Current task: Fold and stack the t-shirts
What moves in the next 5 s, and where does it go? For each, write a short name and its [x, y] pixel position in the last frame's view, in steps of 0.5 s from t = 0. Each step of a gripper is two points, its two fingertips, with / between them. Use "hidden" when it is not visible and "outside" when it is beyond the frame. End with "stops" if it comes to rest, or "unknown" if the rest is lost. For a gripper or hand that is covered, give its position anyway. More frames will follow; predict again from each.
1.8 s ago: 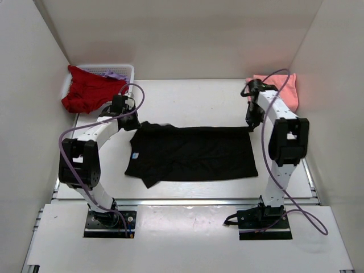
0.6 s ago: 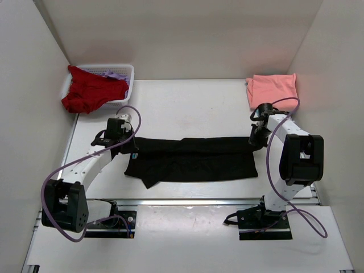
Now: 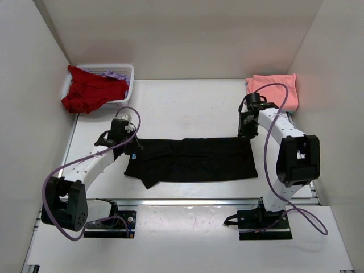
black t-shirt: [192, 160] [198, 154] [193, 149] [180, 145] [180, 144] [180, 144] [180, 145] [179, 148] [180, 137] [181, 127] [180, 124]
robot's left gripper: [142, 149]/[143, 149] [160, 147]/[160, 147] [174, 111]/[174, 111] [175, 105]/[177, 105] [161, 127]/[168, 126] [150, 185]/[158, 184] [157, 189]/[159, 188] [154, 196]/[154, 196] [160, 158]/[160, 158] [159, 135]/[159, 135] [151, 124]/[156, 120]
robot's right gripper: [239, 139]/[244, 139] [231, 150]/[236, 151] [204, 173]/[209, 174] [184, 171]/[189, 172] [202, 154]/[215, 154] [206, 190]/[217, 190] [194, 190]/[201, 191] [200, 196]/[202, 196] [199, 160]/[200, 160] [199, 130]/[201, 131] [197, 119]/[207, 120]

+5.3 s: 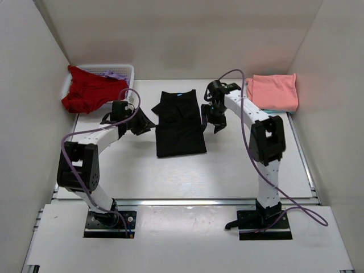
black t-shirt: [180, 124] [180, 124] [179, 128] [178, 141] [183, 151] [182, 139] [177, 127] [176, 128] [175, 128] [196, 116] [232, 103]
robot's left gripper: [151, 129]/[156, 126] [155, 157]/[161, 154] [164, 153]/[164, 153] [157, 173]/[157, 173] [156, 177]/[156, 177] [164, 122]/[164, 122] [157, 114]/[162, 109] [155, 118]/[164, 107] [145, 104]/[153, 93] [155, 127]/[164, 117] [157, 139]/[167, 131]
robot's right gripper: [203, 131]/[214, 132] [202, 151]/[212, 155] [200, 150]/[202, 151] [202, 170]/[203, 170] [209, 181]/[210, 182] [210, 130]/[211, 131] [203, 116]/[213, 120] [192, 123]/[203, 128] [187, 124]/[189, 125] [210, 108]/[212, 108] [245, 94]/[247, 93]

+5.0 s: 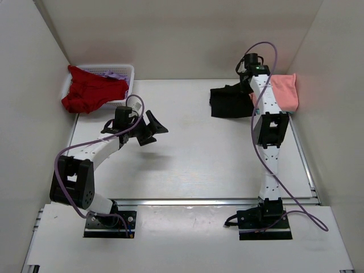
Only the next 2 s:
black t-shirt: [233, 102] [256, 96] [270, 92] [274, 92] [274, 92]
robot's right gripper: [246, 93]/[247, 93] [287, 78]/[289, 78] [286, 79]/[290, 79] [279, 71]/[299, 69] [239, 108]/[262, 102]

